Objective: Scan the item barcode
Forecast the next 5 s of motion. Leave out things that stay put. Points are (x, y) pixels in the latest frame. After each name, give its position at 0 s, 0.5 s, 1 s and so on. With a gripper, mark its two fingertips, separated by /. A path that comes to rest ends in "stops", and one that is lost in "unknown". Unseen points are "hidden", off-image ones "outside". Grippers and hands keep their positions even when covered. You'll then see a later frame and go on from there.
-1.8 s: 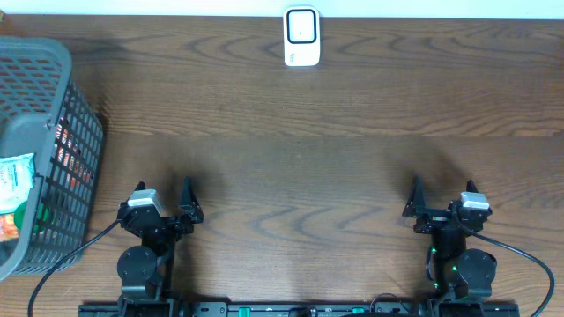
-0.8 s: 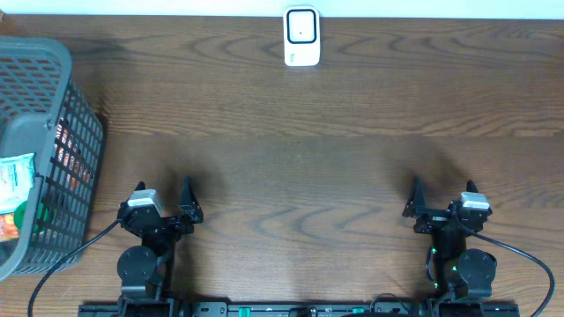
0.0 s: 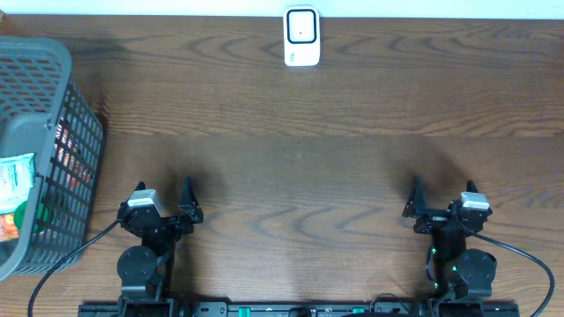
robot's left gripper: (143, 182)/(185, 177) (143, 182)/(185, 177) (143, 182)/(185, 177) (142, 182)/(185, 177) (165, 179)/(206, 182) (145, 131)/(197, 138) (8, 110)/(57, 71) outside outside/(4, 182) (12, 240)/(18, 192) (33, 244)/(42, 201)

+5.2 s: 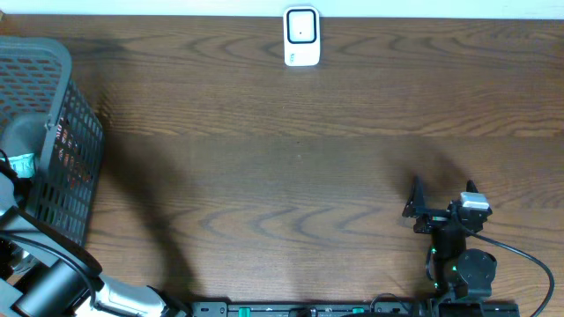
white jar with green lid: hidden hidden hidden hidden hidden (102, 79) (214, 115) (238, 130) (253, 141) stops
robot's left gripper: (34, 242)/(43, 202) (33, 241)/(42, 201) (32, 242)/(41, 199) (39, 240)/(47, 207) outside (46, 101)/(63, 71) (197, 112)/(228, 105) (221, 131)/(247, 128) (226, 134)/(265, 133) outside/(31, 12) outside

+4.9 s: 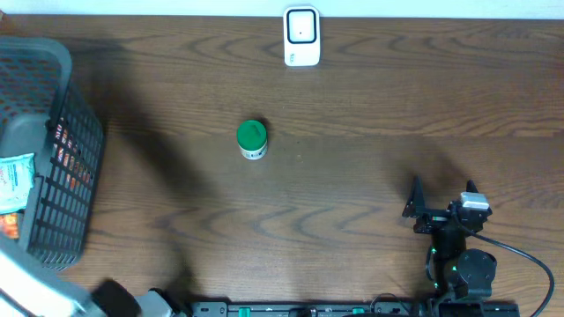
red candy bar: (70, 157) (70, 157) (70, 157) (63, 164) (55, 114) (310, 129) hidden hidden (286, 152) stops
robot's left gripper: outside (8, 160)/(39, 125) (55, 167)/(78, 147) (55, 161)/(57, 160) (22, 79)/(24, 76) (304, 134)/(307, 134) (298, 164)/(299, 164) (271, 134)/(298, 140) outside/(19, 73) outside (4, 196)/(15, 162)

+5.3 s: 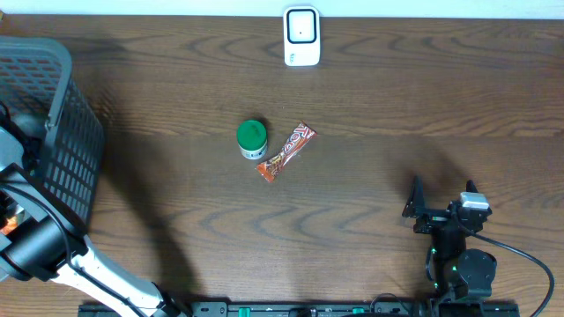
light teal wipes pack: hidden hidden hidden hidden hidden (214, 97) (304, 114) (310, 142) (316, 169) stops
robot's left gripper: (7, 193)/(17, 158) (6, 192)/(16, 158) (4, 190)/(16, 155) (14, 178)/(15, 176) outside (201, 84)/(203, 82) (298, 127)/(301, 127) (318, 156)/(336, 155) (223, 87)/(264, 74) outside outside

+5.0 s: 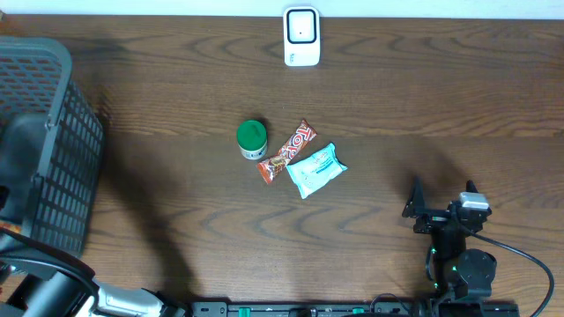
small orange packet: (6, 235) (6, 235) hidden hidden hidden (7, 37) (287, 123) (353, 143) (357, 153) stops
robot's left gripper: outside outside outside/(10, 219) outside/(11, 223) outside (3, 53)/(15, 45) (292, 134)/(309, 135) (345, 147)/(359, 144) (348, 134)/(377, 115) (240, 35)/(290, 31) outside/(70, 28)
robot's right gripper: (418, 177)/(466, 181) (418, 177)/(466, 181) (418, 177)/(466, 181) (418, 177)/(466, 181) (418, 177)/(466, 181) (418, 177)/(466, 181) (418, 177)/(466, 181) (418, 177)/(466, 181) (418, 177)/(466, 181) (418, 176)/(467, 180) (400, 163)/(445, 158)

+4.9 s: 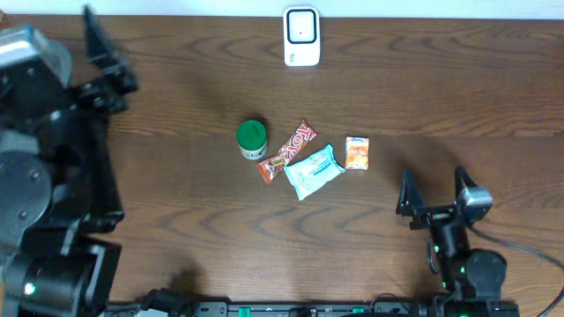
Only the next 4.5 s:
robot's left gripper: outside/(78, 13) outside/(56, 61) outside/(19, 107) outside/(55, 102) stops
robot's right gripper: (406, 171)/(453, 166) (350, 125)/(365, 111) (364, 153)/(384, 160) (369, 139)/(369, 139) (347, 161)/(347, 161) (351, 145)/(351, 145) (356, 158)/(356, 158) (346, 144)/(346, 144) (341, 149)/(341, 149) (349, 170)/(349, 170)

